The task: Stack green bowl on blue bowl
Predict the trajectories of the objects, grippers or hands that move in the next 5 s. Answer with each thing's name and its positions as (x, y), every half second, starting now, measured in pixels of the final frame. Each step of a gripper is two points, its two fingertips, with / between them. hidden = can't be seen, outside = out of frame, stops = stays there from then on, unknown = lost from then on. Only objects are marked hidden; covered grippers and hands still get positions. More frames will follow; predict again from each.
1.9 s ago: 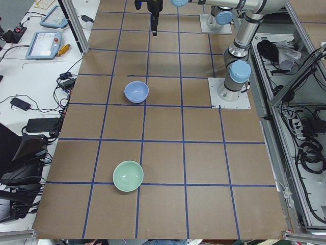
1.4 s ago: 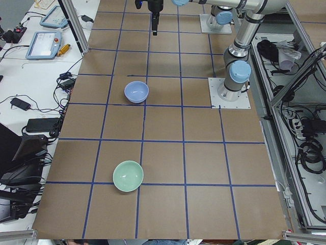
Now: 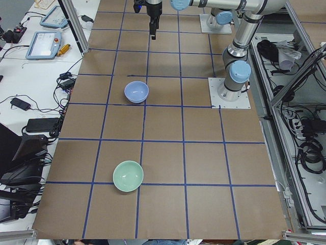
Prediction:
robot's left gripper: (153, 41)/(156, 31) (149, 68)/(155, 57) (149, 98)/(157, 85) (142, 129)/(154, 117) (133, 152)/(148, 142) (134, 165)/(150, 158) (133, 171)/(150, 167) (132, 174)/(149, 172) (134, 176)/(150, 175) (137, 177)/(147, 176) (141, 177)/(146, 176)

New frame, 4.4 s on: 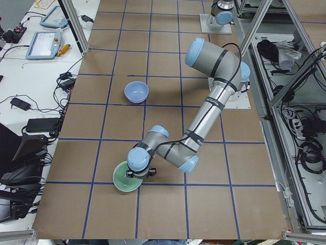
green bowl: (128, 176) (128, 177) (129, 177) (129, 178) (129, 178) (128, 178) (123, 146) (118, 114) (119, 94) (126, 87) (132, 83)
robot's left gripper: (137, 177)/(148, 176) (140, 177)/(146, 176) (142, 177)/(145, 176) (143, 176)/(144, 176) (143, 176)/(144, 176) (142, 176)/(143, 176) (138, 163)/(138, 163) (131, 122)/(132, 122) (132, 87)/(133, 87) (139, 82)/(140, 82) (146, 83)/(146, 84)

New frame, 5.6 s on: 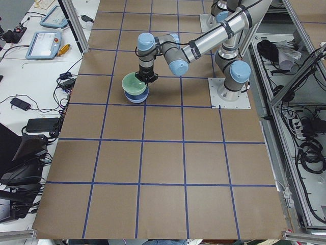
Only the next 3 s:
robot's left gripper: (146, 85)/(147, 85) (143, 85)/(151, 86) (139, 80)/(153, 80) (139, 63)/(153, 59) (141, 51)/(154, 44) (147, 47)/(155, 38) (152, 44)/(156, 34)

